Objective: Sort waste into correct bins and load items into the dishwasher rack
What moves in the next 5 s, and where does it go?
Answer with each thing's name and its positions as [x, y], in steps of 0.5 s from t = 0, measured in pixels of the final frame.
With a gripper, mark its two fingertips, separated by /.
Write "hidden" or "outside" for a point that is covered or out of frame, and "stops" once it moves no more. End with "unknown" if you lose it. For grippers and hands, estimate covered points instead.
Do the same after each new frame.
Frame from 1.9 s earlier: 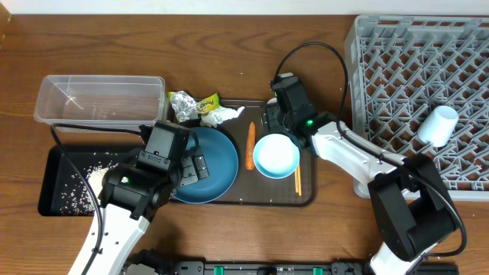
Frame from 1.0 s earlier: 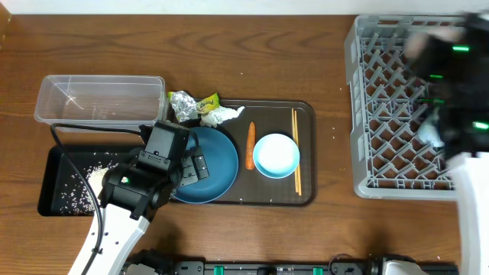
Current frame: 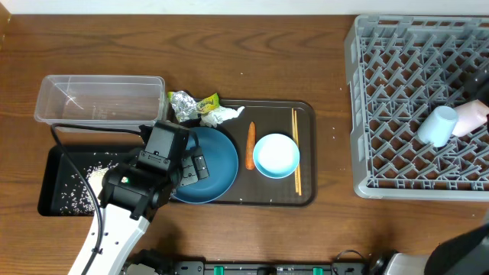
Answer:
small light blue bowl: [276, 156] [276, 156] [276, 156] [276, 156] [276, 156] [285, 160] [290, 150] [370, 76] [469, 43] [477, 53] [484, 63]
wooden chopstick: [298, 153] [298, 153] [298, 153] [298, 153] [298, 153] [307, 154] [325, 162] [341, 167] stops
wooden chopstick: [295, 150] [295, 150] [295, 150] [295, 150] [295, 150] [303, 152] [307, 153] stops
robot's right gripper: [479, 68]/outside [334, 80]/[367, 88] [259, 151]/[294, 141] [253, 174]/[278, 165] [259, 173]/[275, 167] [265, 174]/[275, 170] [269, 151]/[269, 151] [361, 65]/[361, 65] [471, 31]/[471, 31] [467, 36]/[468, 36] outside

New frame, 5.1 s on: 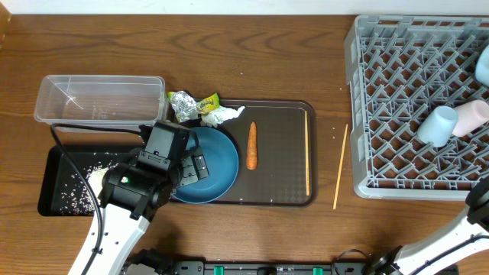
small light blue bowl: [487, 66] hidden [487, 65] [487, 76] [482, 63] [483, 63] hidden hidden hidden hidden hidden
robot's right gripper: outside outside outside outside outside outside [486, 18]/outside [456, 36]/outside [456, 60]/outside [470, 75]/[487, 78] [472, 73]/[472, 73]

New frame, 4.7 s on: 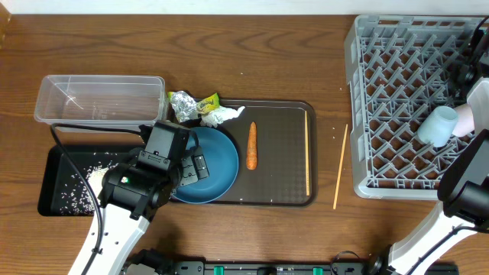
small light blue bowl: hidden hidden hidden hidden hidden [487, 66] hidden hidden hidden hidden [463, 35]
robot's right gripper: [476, 75]/[479, 76] [479, 54]/[483, 55] outside [487, 68]/outside [485, 80]/outside outside outside outside outside [476, 38]/[476, 38] [451, 32]/[451, 32]

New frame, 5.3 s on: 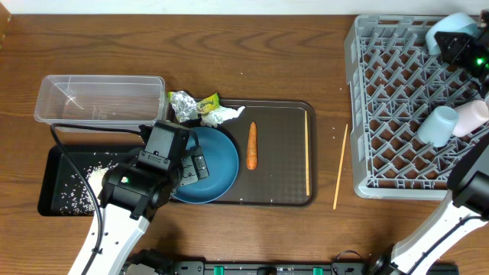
small light blue bowl: [452, 34] [460, 44] [465, 51] [471, 68] stops
robot's right gripper: [437, 36]/[437, 36] [449, 44]/[449, 44] [456, 52]/[456, 52] [477, 62]/[482, 78] outside [386, 42]/[406, 55] [332, 96]/[377, 101] [315, 145]/[349, 153] [321, 171]/[351, 180] [322, 176]/[347, 185] [324, 175]/[346, 183]

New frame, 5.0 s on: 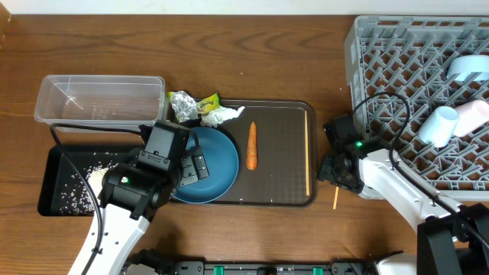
wooden chopstick: [341, 167] [341, 167] [338, 166] [338, 151] [372, 87] [395, 38] [374, 52] hidden hidden hidden hidden
robot's right gripper: [324, 175]/[346, 183] [323, 178]/[345, 185] [331, 181]/[334, 181] [331, 167]/[331, 167] [355, 77]/[355, 77] [390, 54]/[390, 54] [371, 72]/[374, 72] [359, 73]/[390, 78] [291, 98]/[317, 97] [279, 138]/[307, 138] [279, 149]/[306, 151]

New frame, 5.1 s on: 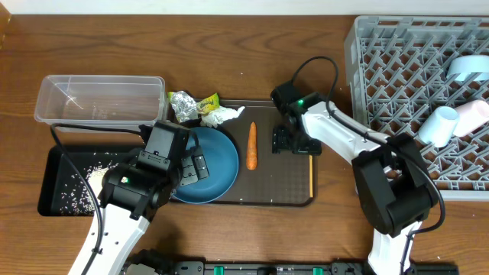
wooden chopstick: [310, 155] [308, 155] [309, 155] [309, 155] [309, 155] [309, 155] [300, 157] [298, 157] [325, 95] [387, 55] [371, 77]
robot's right gripper: [280, 150]/[307, 152] [277, 148]/[304, 149] [282, 144]/[310, 144] [283, 150]/[310, 151] [284, 152]/[311, 153] [286, 156]/[311, 157] [294, 158]/[302, 158] [298, 158]/[298, 158] [323, 101]/[323, 101] [385, 64]/[385, 64] [367, 74]/[386, 75]

